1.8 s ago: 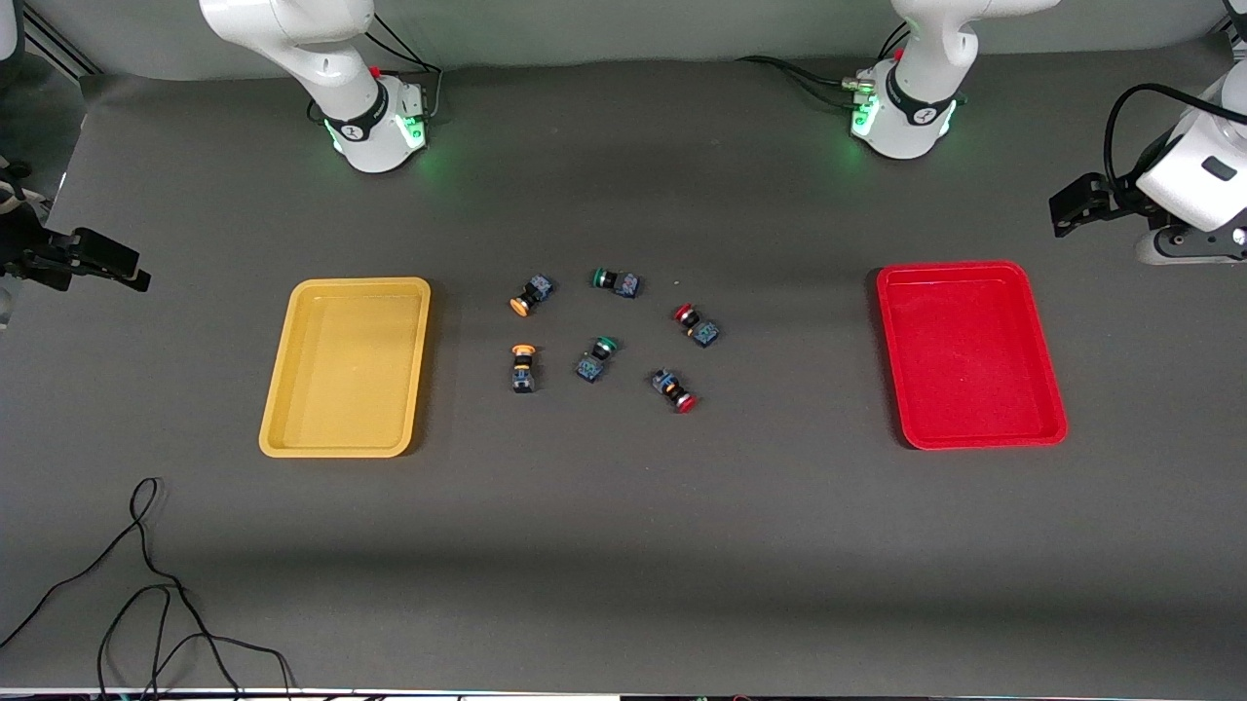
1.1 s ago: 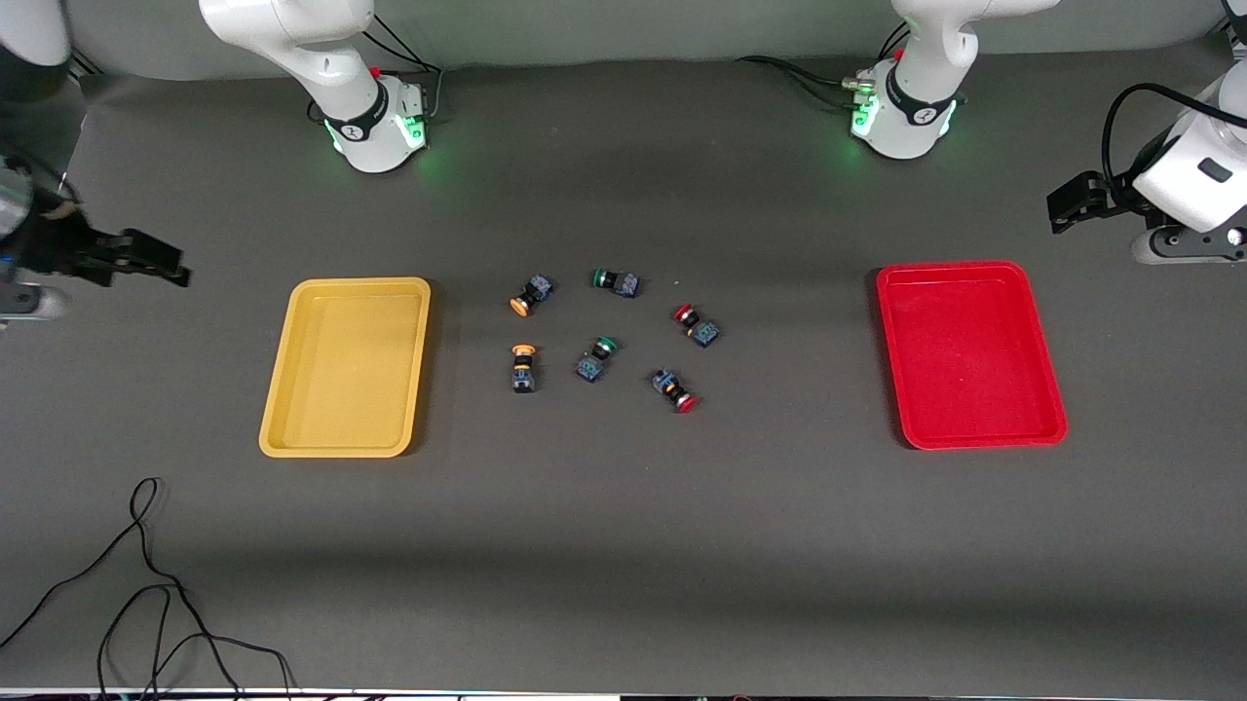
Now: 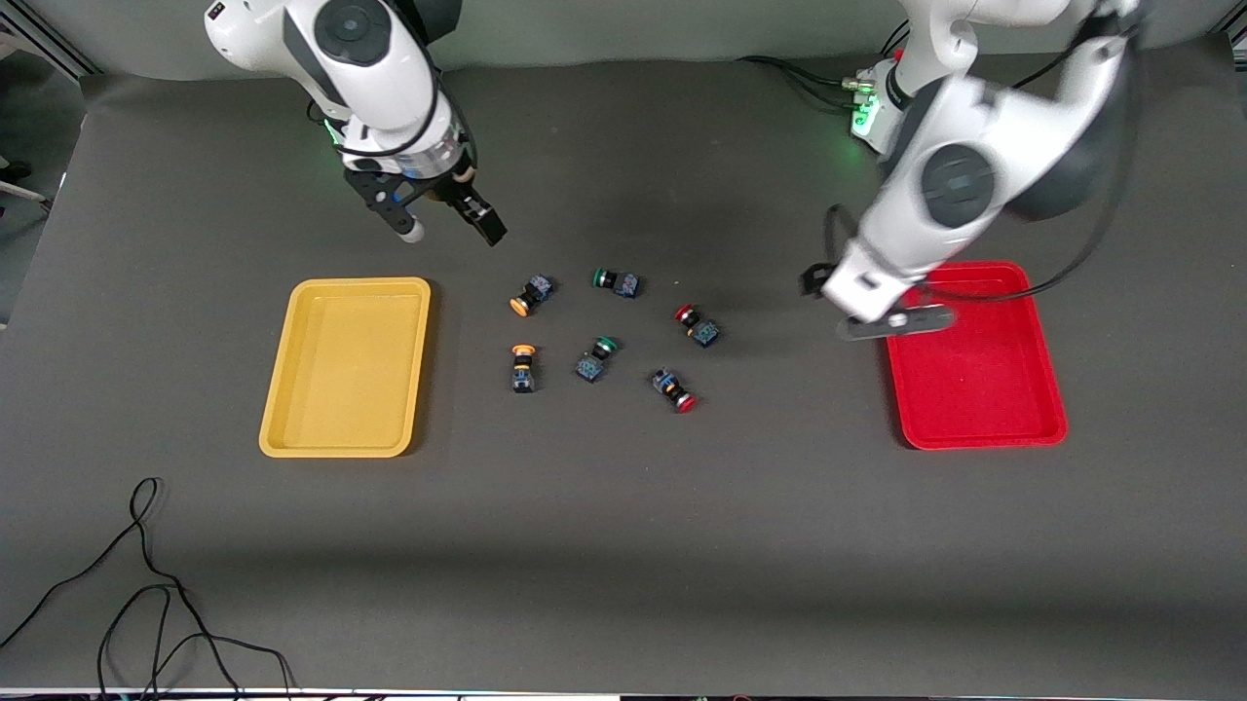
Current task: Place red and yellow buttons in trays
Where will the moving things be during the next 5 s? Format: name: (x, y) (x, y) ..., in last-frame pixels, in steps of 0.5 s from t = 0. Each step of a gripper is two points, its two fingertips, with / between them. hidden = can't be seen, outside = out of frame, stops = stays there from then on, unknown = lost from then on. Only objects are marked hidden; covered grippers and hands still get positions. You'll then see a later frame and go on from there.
yellow push button: (530, 294) (530, 294) (530, 296) (531, 298) (531, 295) (464, 303) (315, 343) (278, 363) (303, 372) (319, 380) (319, 380)
red push button: (696, 325) (696, 325) hidden hidden (830, 331) (903, 335) (939, 337) hidden hidden (941, 339) (941, 339)
robot's left gripper: (820, 293)/(882, 285) (707, 340)/(754, 320) (683, 350)/(721, 330) (688, 349)/(707, 339) (775, 349)/(797, 341) (912, 354)/(937, 349) (939, 348)/(963, 345) (904, 353)/(959, 347) (755, 391)/(805, 369) (660, 417)/(699, 384) (662, 409)/(696, 380)
robot's right gripper: (455, 204)/(493, 241) (496, 251)/(528, 286) (513, 280)/(543, 312) (521, 287)/(543, 312) (526, 291)/(539, 305) (467, 281)/(485, 298) (295, 340)/(320, 348) (254, 376)/(278, 378) (297, 375)/(318, 376) (281, 387)/(326, 388) (259, 383)/(314, 389)

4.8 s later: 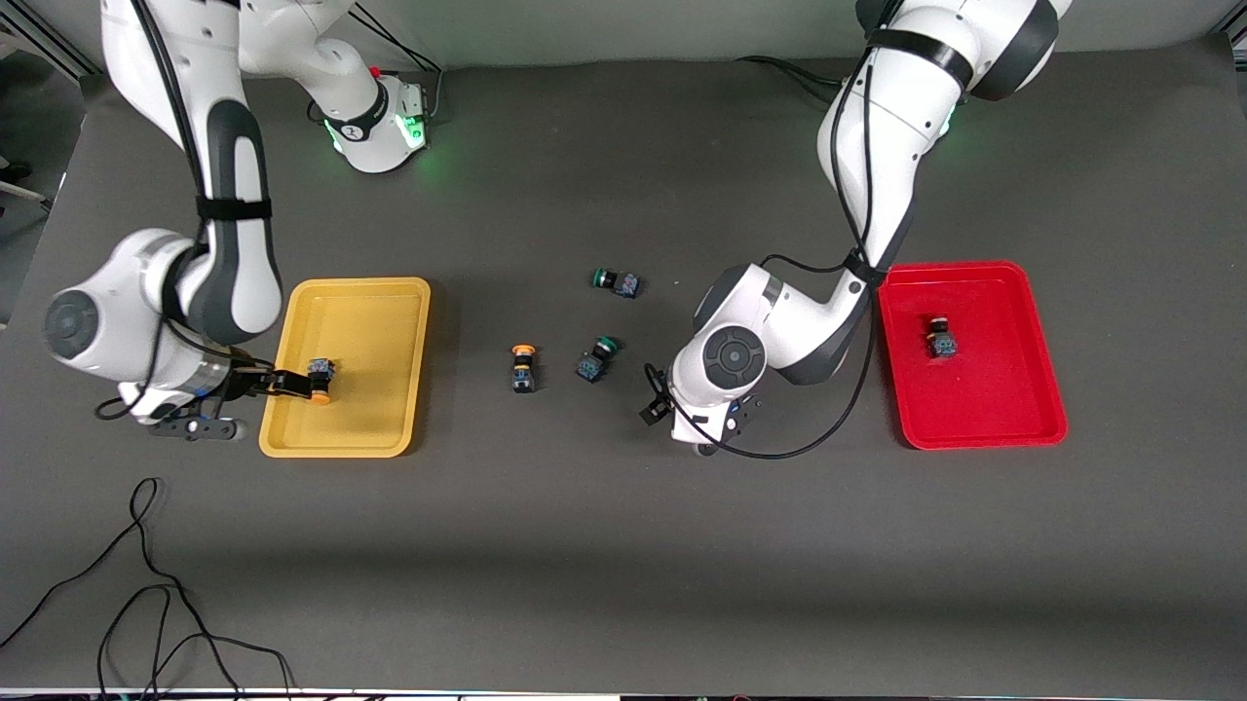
yellow push button: (522, 368) (522, 368) (522, 368) (527, 368) (533, 368) (532, 366) (502, 360) (397, 370) (358, 377) (380, 380) (382, 380)
red push button: (672, 391) (700, 385) (728, 378) (842, 362) (978, 347) (990, 356) (994, 364) stops
robot's left gripper: (654, 411)/(692, 379) (669, 407)/(695, 385) (696, 395)/(710, 384) (839, 375)/(857, 368) (973, 355)/(993, 352) (982, 367)/(1002, 366) (974, 368)/(1032, 366) (984, 331)/(1054, 327) (1025, 307)/(1109, 303) (1038, 335)/(1124, 331) (1027, 281)/(1113, 276)
robot's right gripper: (255, 390)/(306, 393) (319, 371)/(374, 382) (450, 349)/(505, 363) (484, 379)/(534, 390) (495, 377)/(543, 385) (514, 383)/(531, 385) (495, 372)/(513, 374) (392, 383)/(411, 382) (343, 392)/(360, 390) (358, 392)/(392, 389) (309, 391)/(363, 390)

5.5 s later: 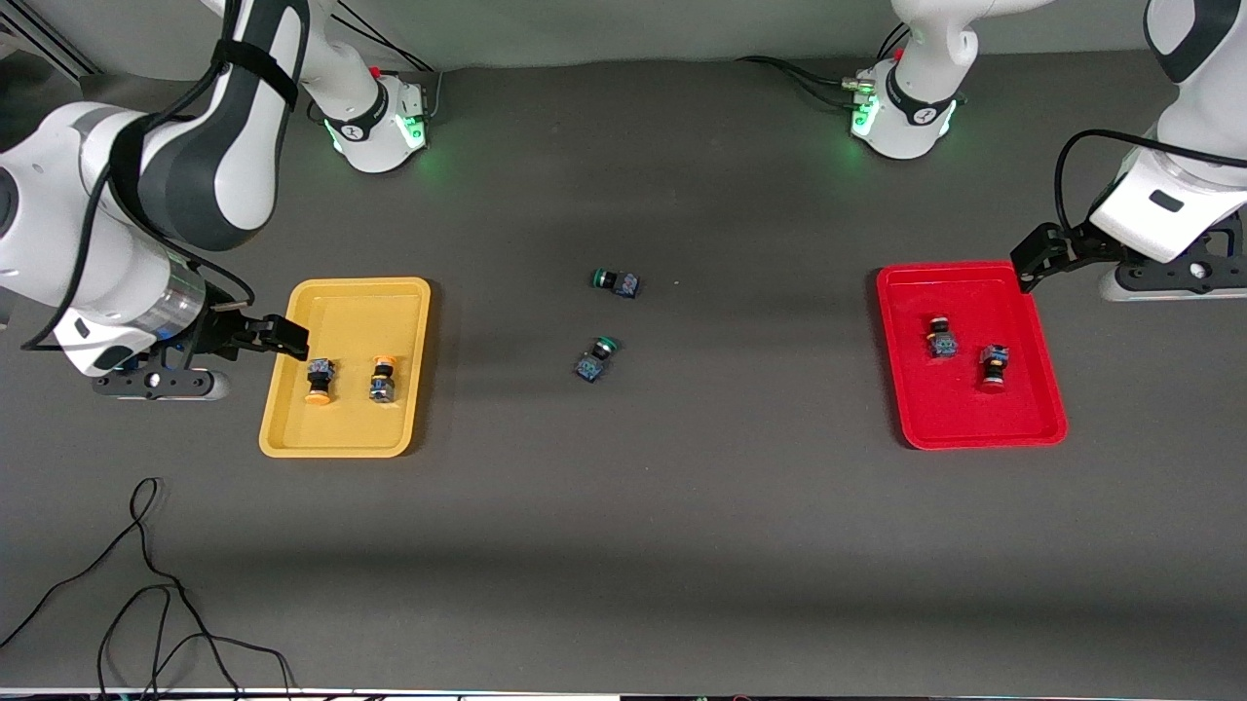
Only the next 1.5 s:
robot's right gripper: (237, 353)/(302, 354) (165, 351)/(231, 357) (105, 318)/(170, 322) (120, 311)/(184, 315)

